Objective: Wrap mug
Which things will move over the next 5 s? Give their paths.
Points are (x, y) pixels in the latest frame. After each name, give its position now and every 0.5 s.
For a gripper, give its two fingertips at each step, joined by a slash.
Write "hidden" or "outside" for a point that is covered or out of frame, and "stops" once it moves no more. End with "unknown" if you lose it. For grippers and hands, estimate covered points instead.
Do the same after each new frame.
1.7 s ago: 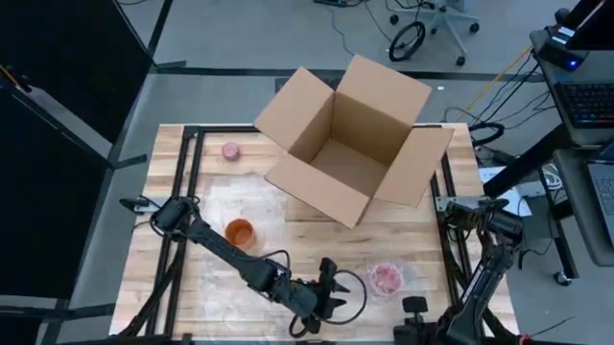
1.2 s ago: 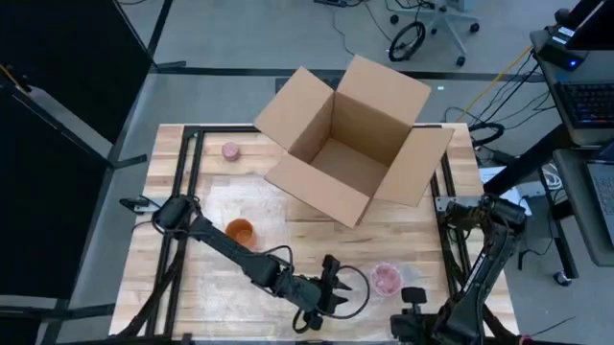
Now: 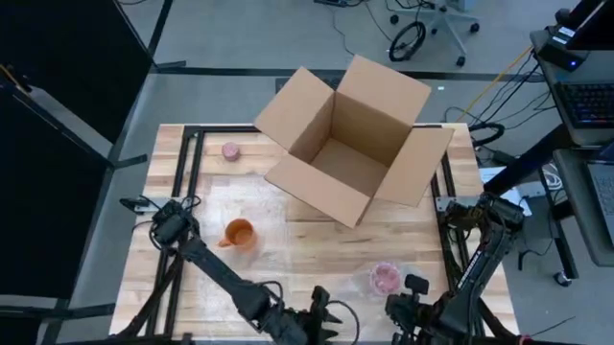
left gripper: (342, 322)/(339, 334) (340, 325)/(336, 336) (337, 328)/(333, 339) (350, 325)/(343, 336) (351, 325)/(347, 330) (351, 326)/(350, 328) (352, 326)/(351, 328) (356, 326)/(355, 328) (360, 326)/(359, 328) (362, 327)/(361, 329) (368, 320)/(368, 322)
right gripper: (391, 323)/(392, 340) (390, 321)/(390, 339) (389, 318)/(389, 337) (389, 321)/(385, 341) (390, 324)/(389, 343) (395, 327)/(394, 343) (403, 318)/(392, 343) (402, 318)/(399, 341) (402, 317)/(406, 338) (398, 319)/(402, 339) (397, 322)/(401, 342)

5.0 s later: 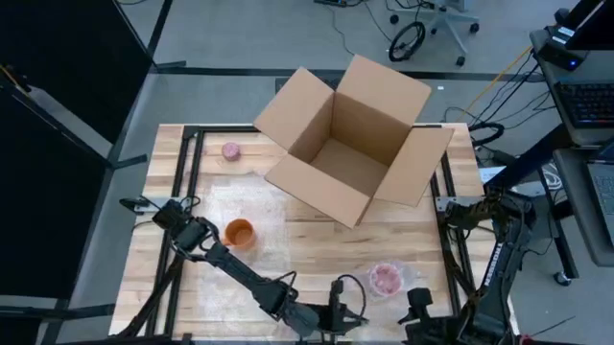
left gripper: (368, 320)/(368, 322) (374, 304)/(374, 306) (378, 287)/(378, 289) (380, 276)/(380, 278) (380, 273)/(380, 275) (380, 271)/(380, 273) (379, 274)/(379, 276) (379, 275)/(379, 277) (378, 276)/(378, 278) stops
right gripper: (397, 322)/(401, 342) (400, 305)/(403, 325) (403, 295)/(405, 315) (412, 310)/(412, 330) (409, 334)/(408, 343) (386, 316)/(389, 335) (392, 289)/(396, 311) (380, 281)/(387, 302) (371, 276)/(378, 298) (370, 268)/(375, 291) (373, 264)/(376, 288)

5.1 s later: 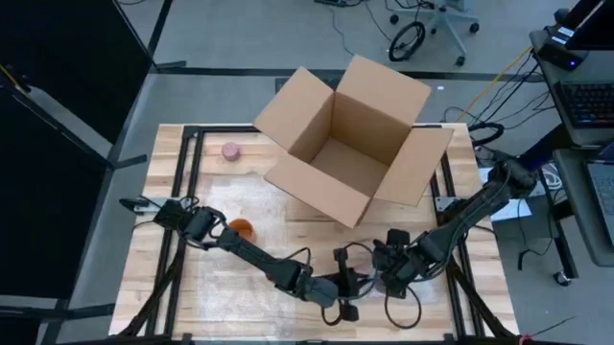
left gripper: (375, 278)/(375, 281) (362, 278)/(356, 293) (358, 280)/(354, 297) (355, 273)/(354, 291) (357, 268)/(357, 287) (357, 267)/(359, 286) (358, 271)/(358, 288) (361, 280)/(356, 297) (364, 279)/(357, 293) (367, 279)/(360, 293) (370, 278)/(364, 292)

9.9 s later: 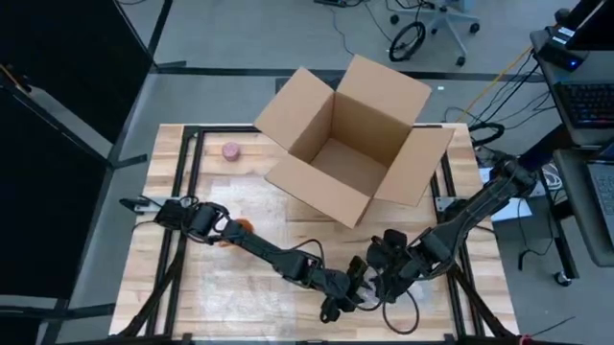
right gripper: (367, 265)/(371, 281) (365, 268)/(369, 283) (363, 272)/(367, 286) (363, 274)/(366, 286) (363, 274)/(366, 285) (364, 274)/(366, 285) (364, 274)/(366, 285) (367, 269)/(370, 282) (377, 262)/(382, 280) (373, 270)/(377, 292) (366, 273)/(371, 294)

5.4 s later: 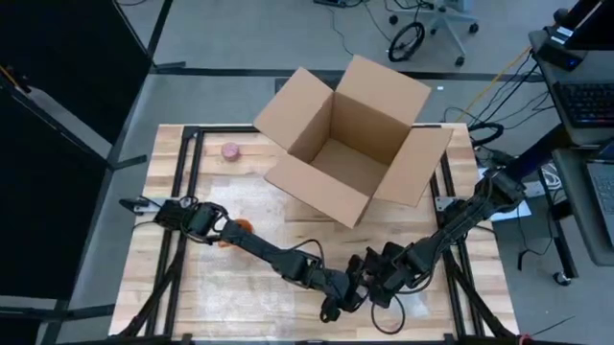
right gripper: (362, 274)/(367, 293) (363, 277)/(366, 287) (372, 273)/(374, 282) (381, 269)/(382, 278) (388, 261)/(388, 271) (390, 248)/(391, 259) (392, 238)/(395, 249) (396, 245)/(394, 262) (394, 253)/(390, 272) (382, 259)/(380, 276) (371, 265)/(371, 280)

